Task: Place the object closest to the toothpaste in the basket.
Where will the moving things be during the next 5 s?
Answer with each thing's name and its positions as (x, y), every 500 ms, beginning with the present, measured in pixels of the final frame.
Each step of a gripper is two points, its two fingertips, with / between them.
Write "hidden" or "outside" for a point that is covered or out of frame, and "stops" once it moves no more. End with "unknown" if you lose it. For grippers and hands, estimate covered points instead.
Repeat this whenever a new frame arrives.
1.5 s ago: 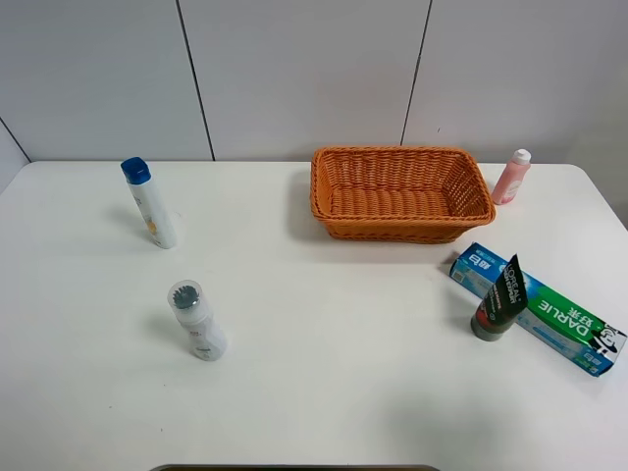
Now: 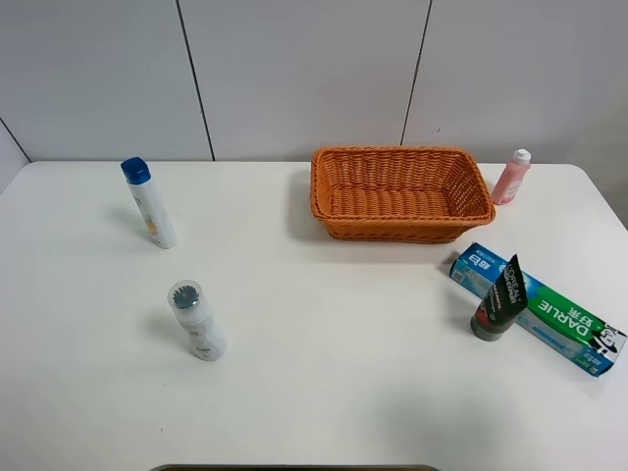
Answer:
black L'Oreal tube: (499, 301) (499, 301) (499, 301) (499, 301) (499, 301) (499, 301) (498, 301) (496, 301) (496, 301) (496, 301) (500, 288)
black robot gripper: outside outside outside (526, 279)/(610, 296) (495, 286)/(575, 303) (465, 293)/(540, 310) (474, 295)/(524, 308) (483, 297)/(508, 306) (486, 297)/(502, 305) (486, 297)/(502, 304) (489, 285)/(504, 294)

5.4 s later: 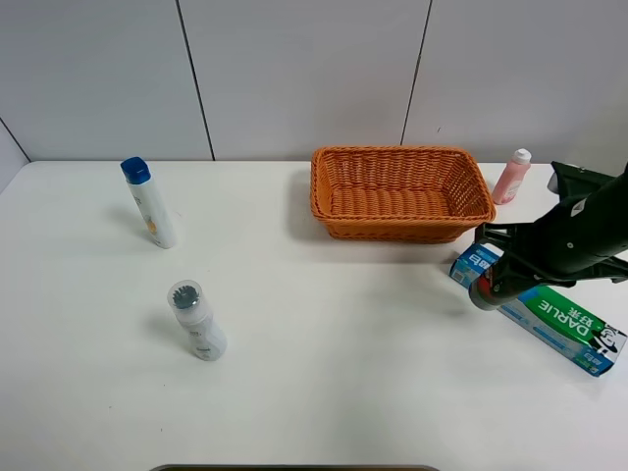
black L'Oreal tube: (505, 275) (515, 213) (491, 155) (444, 132) (415, 149) (400, 178) (397, 185) (395, 185) (391, 183) (388, 180) (387, 179)
black robot gripper: (493, 273)/(506, 285) (504, 207)/(515, 221) (481, 150)/(492, 163) (434, 126)/(448, 137) (405, 144)/(420, 153) (391, 175)/(405, 182) (388, 181)/(402, 188) (387, 182)/(401, 188) (378, 183)/(412, 187) (370, 184)/(420, 187) (378, 150)/(442, 152)

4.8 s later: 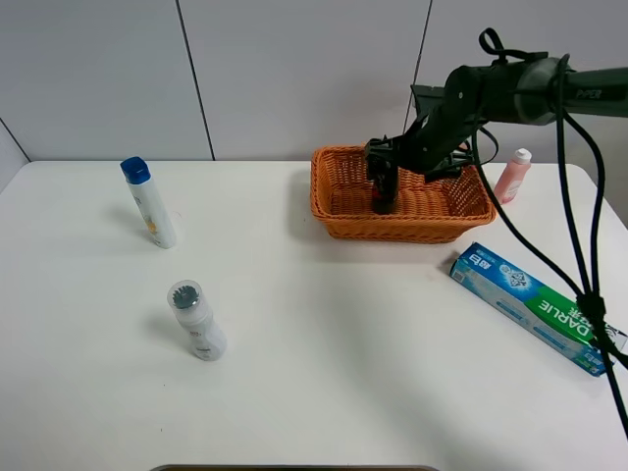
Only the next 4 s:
black robot gripper: (367, 179)/(426, 182) (402, 88)/(476, 90) outside outside outside outside outside outside outside

